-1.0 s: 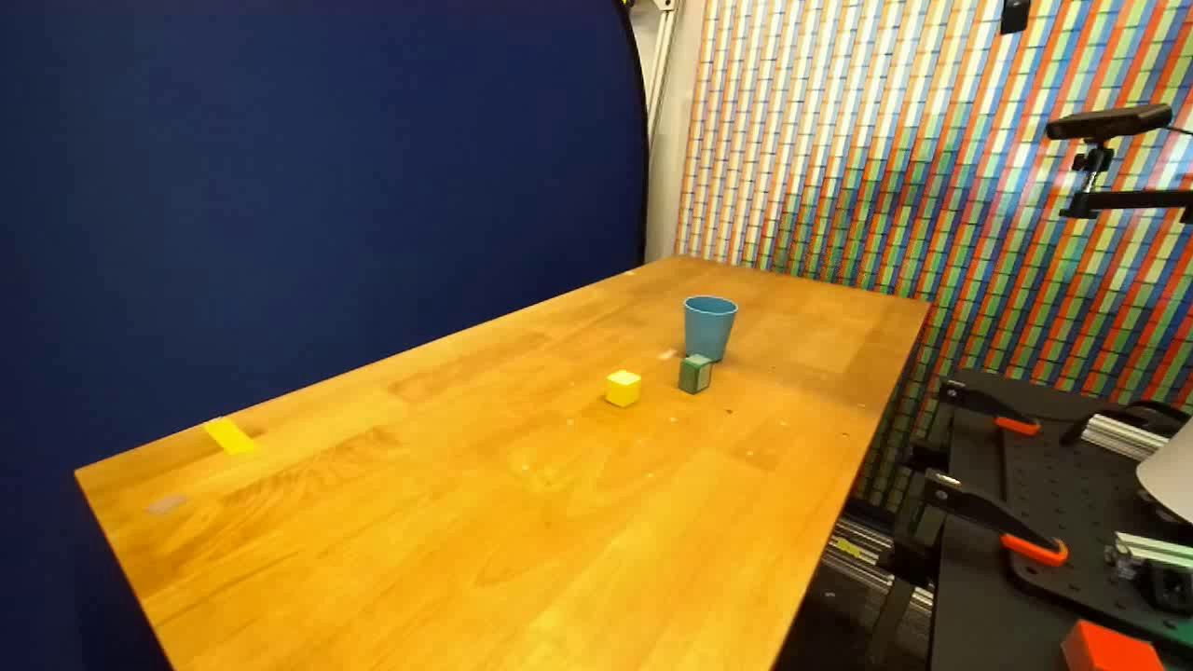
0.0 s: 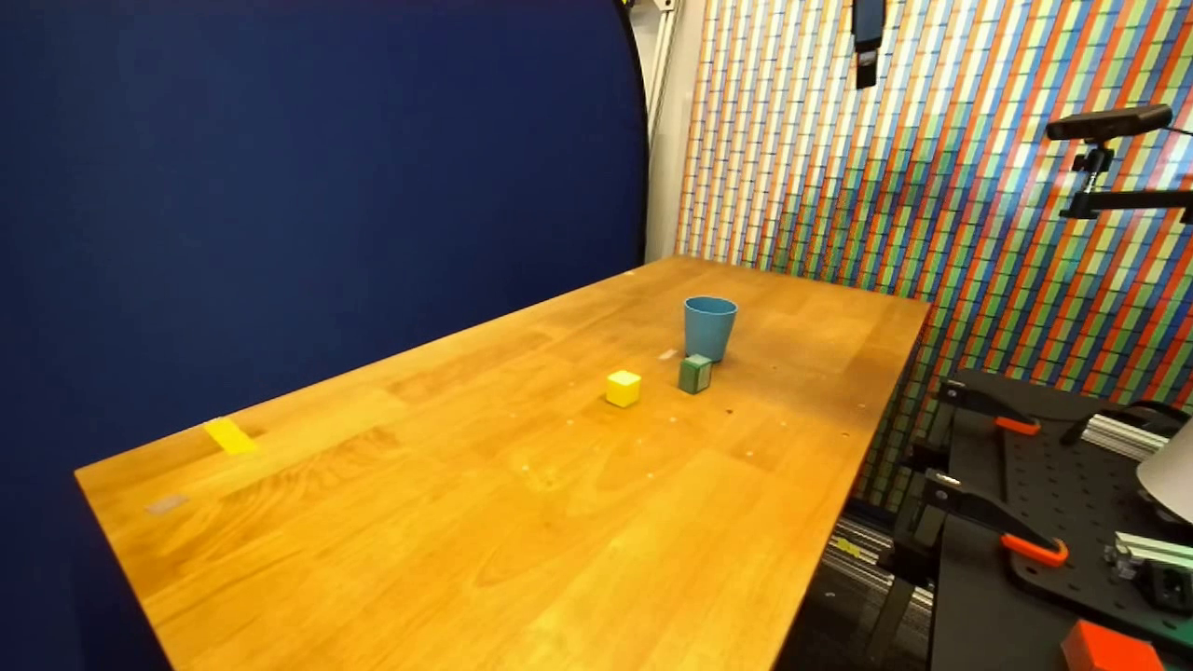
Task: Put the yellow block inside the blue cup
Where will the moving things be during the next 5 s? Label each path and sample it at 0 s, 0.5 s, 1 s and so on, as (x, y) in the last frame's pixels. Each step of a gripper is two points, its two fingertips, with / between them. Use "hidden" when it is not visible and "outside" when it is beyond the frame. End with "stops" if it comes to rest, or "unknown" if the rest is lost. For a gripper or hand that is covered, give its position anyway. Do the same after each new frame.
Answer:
yellow block: (623, 388) (623, 388) (623, 388) (623, 388) (623, 388) (623, 388) (623, 388) (623, 388) (631, 385) (658, 335) (692, 291)
gripper: (867, 74)/(868, 85) (706, 159)/(718, 172) (604, 264)/(627, 275) (591, 317)/(618, 333) (600, 332)/(629, 348) (624, 303)/(650, 317) (611, 356)/(642, 371) (602, 391)/(625, 406) (615, 395)/(626, 404) (647, 348)/(654, 358) (679, 289)/(681, 299)

